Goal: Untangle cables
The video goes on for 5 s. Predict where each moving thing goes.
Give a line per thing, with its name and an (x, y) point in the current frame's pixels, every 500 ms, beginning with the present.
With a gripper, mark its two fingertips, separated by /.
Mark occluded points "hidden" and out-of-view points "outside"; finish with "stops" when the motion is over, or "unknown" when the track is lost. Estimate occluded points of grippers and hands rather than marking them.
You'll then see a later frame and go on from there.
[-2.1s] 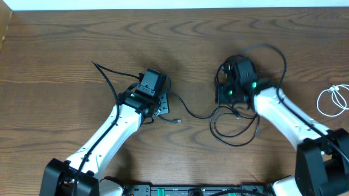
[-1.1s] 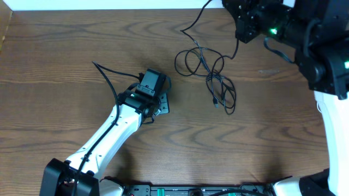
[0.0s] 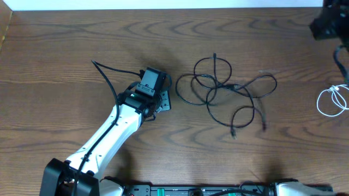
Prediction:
long black cable: (225, 99) (226, 100) (226, 100) (226, 100) (222, 103) (193, 109) (190, 105) (187, 101) (187, 103) (188, 110) (188, 111)
short black cable: (232, 90) (232, 90) (232, 90) (232, 90) (230, 91) (190, 104) (189, 105) (191, 103) stops
robot's left gripper: (154, 101)/(167, 99) (157, 91)/(176, 89) (169, 91)/(186, 89) (180, 95)/(185, 94) (175, 99)/(176, 99) (145, 84)/(146, 83) (162, 53)/(163, 53) (162, 40)/(163, 40) (169, 65)/(170, 65) (150, 79)/(151, 79) (139, 89)/(140, 89)
robot's right gripper: outside (295, 24)/(298, 24) (282, 33)/(288, 34) (281, 35)/(287, 35) (279, 37)/(288, 38) (256, 50)/(266, 49) (216, 75)/(226, 73) (190, 99)/(201, 94) (181, 104)/(193, 100) (181, 103)/(194, 102) (193, 108)/(211, 105)

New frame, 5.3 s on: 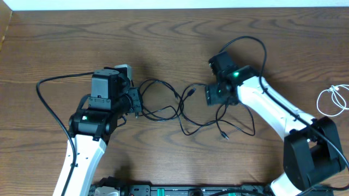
long black cable: (188, 112) (188, 112) (188, 112) (188, 106) (189, 97) (185, 100) (185, 100) (194, 100) (219, 99) (221, 101) (214, 101)
short black cable: (190, 101) (190, 101) (187, 100) (224, 82) (300, 73) (310, 73) (335, 84) (335, 91) stops
robot's left gripper: (138, 92)/(139, 92) (138, 93)/(139, 93) (138, 93)/(139, 93) (122, 90)/(123, 90) (96, 85)/(97, 85) (92, 85)/(93, 85) (96, 85)/(97, 84) (128, 79)/(129, 79) (205, 95)/(208, 97) (181, 104)/(194, 110) (161, 98)/(176, 103)
robot's right gripper: (209, 98)/(227, 96) (201, 95)/(217, 89) (211, 91)/(211, 91) (261, 76)/(261, 76) (337, 72)/(337, 72) outside outside (316, 65)/(327, 73) (285, 68)/(300, 73) (281, 73)/(298, 79) (247, 94)/(264, 96)

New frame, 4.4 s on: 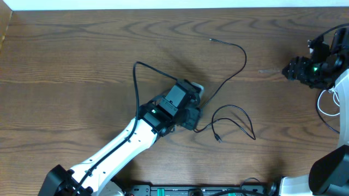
long black cable: (222, 101) (215, 101) (209, 100) (206, 100) (197, 88) (192, 80) (193, 81) (193, 81) (193, 81) (194, 84) (213, 85)
robot's left gripper: (190, 110)/(202, 116) (166, 96)/(181, 101) (138, 89)/(156, 91) (136, 89)/(154, 90) (136, 90)/(154, 90) (136, 91)/(154, 91) (135, 93)/(153, 93) (138, 93)/(156, 94) stops
robot's right gripper: (284, 71)/(300, 77) (255, 89)/(272, 92) (225, 113)/(242, 111) (232, 126)/(232, 126) (225, 65)/(225, 65) (204, 76)/(208, 74) (202, 81)/(214, 80) (201, 80)/(212, 87) (201, 79)/(209, 85) (202, 85)/(202, 85) (218, 76)/(218, 76)

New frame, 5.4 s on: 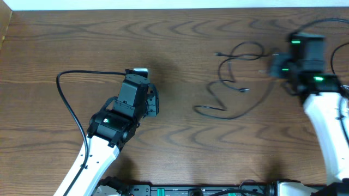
long black cable: (238, 83) (278, 93) (283, 102) (288, 99) (294, 94) (300, 88) (322, 103) (323, 111) (321, 112) stops
robot's left gripper: (138, 94)/(156, 94) (138, 94)/(156, 94) (138, 94)/(156, 95) (138, 94)/(156, 95) (138, 95)/(156, 96) (138, 95)/(156, 96) (138, 95)/(156, 96) (138, 95)/(156, 96) (138, 95)/(156, 96) (140, 94)/(158, 94) (135, 100)/(155, 100)
robot's right gripper: (286, 60)/(286, 60) outside (346, 60)/outside (286, 78)/(300, 87) (267, 78)/(273, 83) (318, 57)/(318, 57) outside outside outside (314, 62)/(335, 72) (264, 70)/(290, 73)

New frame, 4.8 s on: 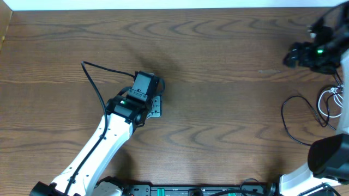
robot's left gripper: (140, 103)/(157, 104) (121, 115)/(145, 111) (116, 117)/(141, 115) (104, 123)/(134, 122) (103, 125)/(133, 124) (103, 125)/(133, 124) (103, 125)/(133, 124) (103, 125)/(133, 124) (103, 125)/(133, 124) (103, 125)/(133, 124) (98, 130)/(127, 126)
robot's right gripper: (282, 62)/(307, 67) (252, 86)/(274, 88) (254, 98)/(283, 100) (261, 102)/(292, 104) (261, 104)/(292, 106) (271, 91)/(305, 93) (273, 101)/(307, 100) (261, 109)/(291, 109) stops

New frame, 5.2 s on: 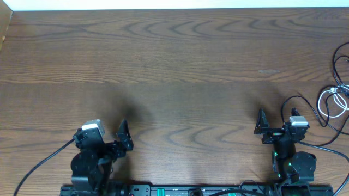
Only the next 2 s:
robot's left gripper: (96, 126)/(125, 122) (98, 109)/(127, 109) (101, 111)/(130, 112) stops

